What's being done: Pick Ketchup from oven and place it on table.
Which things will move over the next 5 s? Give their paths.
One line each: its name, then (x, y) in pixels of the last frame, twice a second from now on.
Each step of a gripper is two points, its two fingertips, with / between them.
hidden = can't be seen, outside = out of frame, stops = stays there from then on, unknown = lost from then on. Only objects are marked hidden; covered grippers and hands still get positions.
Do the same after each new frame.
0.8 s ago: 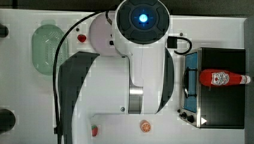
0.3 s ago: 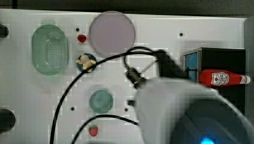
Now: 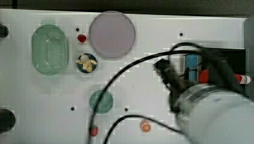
red ketchup bottle: (224, 78) (224, 78) (224, 78) (224, 78) (224, 78) (226, 78) (231, 78) hidden (163, 56) (135, 59) (140, 70)
gripper: (180, 100)/(162, 71) (219, 92)/(211, 66) (236, 97)/(234, 74) (232, 90)/(232, 68) (221, 87)/(220, 67) (220, 85)/(220, 70) (224, 85)/(223, 71) (218, 81)/(212, 62) (153, 67)/(141, 52) (129, 81)/(118, 70) (140, 92)/(131, 82)

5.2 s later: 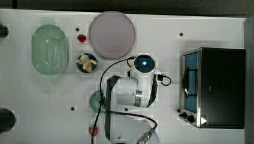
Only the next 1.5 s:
gripper: (142, 91)/(134, 82) (144, 88)/(133, 75) (136, 79)/(124, 65) (141, 50)/(122, 28)

